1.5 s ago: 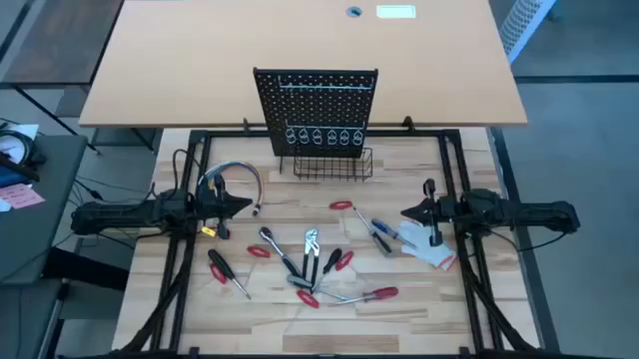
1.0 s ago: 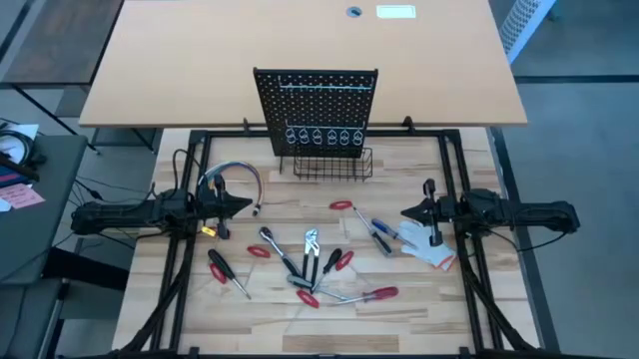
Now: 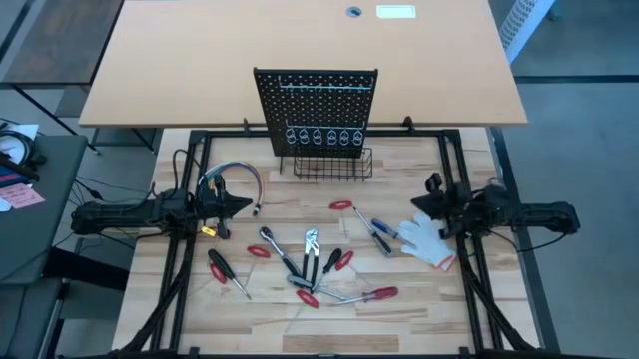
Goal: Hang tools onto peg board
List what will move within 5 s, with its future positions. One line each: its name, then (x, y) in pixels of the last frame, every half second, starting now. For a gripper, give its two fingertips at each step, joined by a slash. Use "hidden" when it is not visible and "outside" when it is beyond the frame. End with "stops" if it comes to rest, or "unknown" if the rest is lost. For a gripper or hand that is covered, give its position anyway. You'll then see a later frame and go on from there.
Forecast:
blue-handled screwdriver: (393, 233) (393, 233) (393, 233) (393, 233) (392, 233) (392, 233) (391, 233) (389, 231) (386, 226) (383, 223) (381, 220)
white work glove: (425, 242) (425, 242) (425, 242) (425, 242) (425, 242) (425, 242) (425, 242) (424, 242) (420, 242) (415, 239) (411, 237)
right gripper: (410, 199)/(410, 201) (409, 211)/(407, 215) (408, 222)/(404, 229) (407, 229)/(402, 238) (407, 231)/(401, 241) (406, 233)/(401, 243) (406, 237)/(402, 244) (403, 238)/(401, 242) (398, 234)/(396, 238) (395, 229)/(393, 233) (392, 227)/(390, 231)

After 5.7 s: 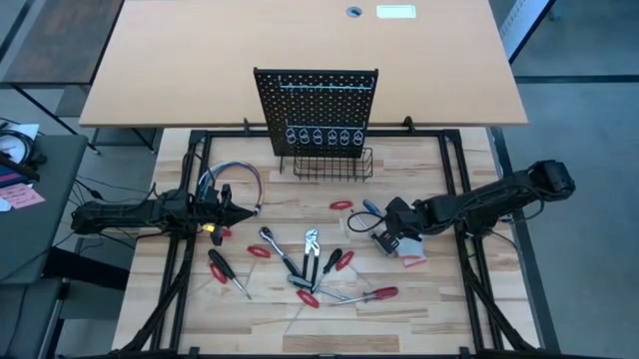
blue-handled screwdriver: (380, 217) (379, 216) (379, 216) (376, 212) (377, 210) (387, 216) (385, 215) (368, 197) (351, 179) (356, 121) (365, 84)
right gripper: (391, 226)/(389, 230) (391, 225)/(388, 229) (390, 225)/(387, 229) (386, 222)/(383, 225) (388, 219)/(385, 222) (397, 222)/(394, 226) (395, 221)/(392, 225) (376, 202)/(373, 206) (356, 183)/(354, 186) (358, 129)/(355, 132) (364, 96)/(361, 98)

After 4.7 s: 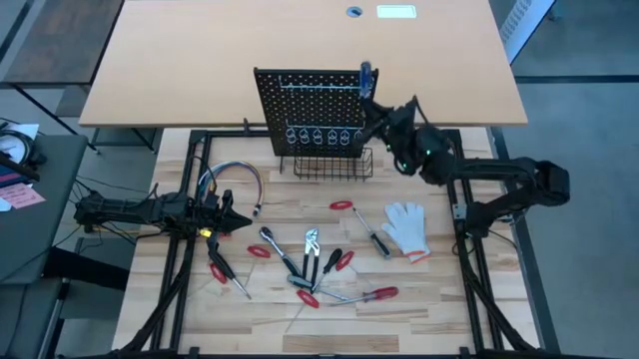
right gripper: (364, 99)/(361, 101) (364, 94)/(361, 96) (364, 92)/(361, 94) (371, 94)/(361, 103) (376, 103)/(364, 116) (382, 109)/(371, 119) (377, 106)/(369, 118) (381, 97)/(375, 103) (378, 99)/(375, 102) (374, 105)/(371, 110) (374, 105)/(368, 113)

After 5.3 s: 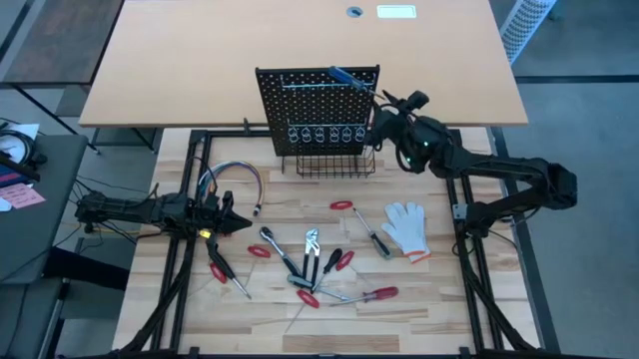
red-handled screwdriver: (366, 297) (366, 297) (366, 297) (366, 297) (366, 297) (366, 297) (366, 297) (366, 297) (366, 297) (361, 290) (353, 280)
left gripper: (253, 223)/(253, 225) (253, 223)/(253, 225) (253, 223)/(253, 225) (253, 223)/(253, 225) (253, 223)/(253, 225) (253, 223)/(253, 225) (253, 223)/(253, 225) (254, 223)/(254, 225) (254, 222)/(254, 224) (268, 229)/(267, 231) (293, 240)/(289, 248)
right gripper: (382, 90)/(372, 101) (376, 96)/(373, 99) (371, 98)/(369, 100) (365, 96)/(362, 98) (363, 99)/(359, 101) (367, 121)/(358, 127) (372, 190)/(368, 201) (378, 259)/(378, 275) (377, 284)/(379, 300) (372, 286)/(372, 294) (366, 278)/(365, 284)

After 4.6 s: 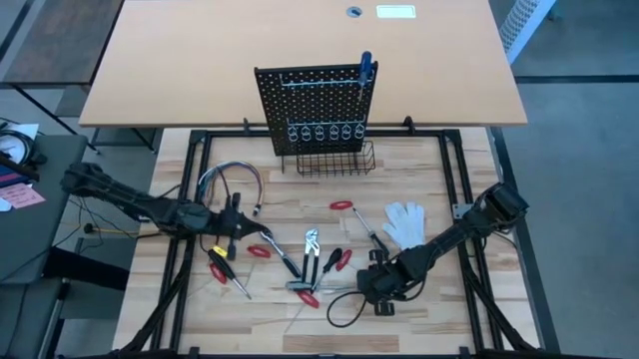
red-handled screwdriver: (359, 288) (352, 277) (344, 267) (338, 261) (333, 258) (329, 253) (324, 248) (318, 242) (299, 233) (293, 229) (295, 229)
red T-handle hex key: (301, 309) (307, 314) (314, 318) stops
left gripper: (272, 231)/(271, 233) (298, 242)/(293, 252) (325, 252)/(315, 271) (335, 253)/(326, 274) (334, 251)/(328, 266) (333, 252)/(331, 257) (325, 247)/(324, 250) (316, 241)/(316, 244) (293, 232)/(292, 235) (285, 228)/(284, 231) (287, 228)/(287, 231)
right gripper: (370, 286)/(370, 292) (365, 275)/(364, 282) (360, 265)/(358, 271) (354, 259)/(352, 266) (349, 257)/(347, 264) (347, 255)/(345, 262) (351, 251)/(347, 263) (356, 246)/(349, 265) (345, 248)/(339, 264) (330, 232)/(326, 251) (313, 219)/(310, 240)

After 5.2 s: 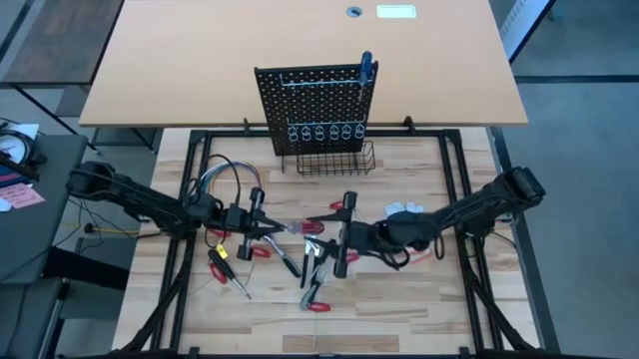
red-handled screwdriver: (296, 228) (316, 205) (324, 196) (320, 201) (322, 203) (323, 208) (324, 212) (321, 212) (318, 215) (315, 218) (313, 220)
left gripper: (288, 227)/(288, 230) (289, 214)/(289, 220) (293, 201)/(294, 213) (313, 203)/(314, 215) (318, 209)/(318, 216) (319, 213)/(319, 215) (320, 214)/(320, 217) (320, 216)/(320, 219) (318, 221)/(318, 224) (317, 226)/(316, 229) (316, 228)/(315, 231)
right gripper: (307, 218)/(304, 237) (320, 196)/(317, 208) (326, 185)/(323, 193) (324, 189)/(321, 198) (325, 189)/(322, 201) (330, 188)/(325, 209) (353, 196)/(344, 222) (365, 211)/(355, 233) (345, 216)/(339, 231) (325, 221)/(322, 230) (313, 223)/(313, 229)

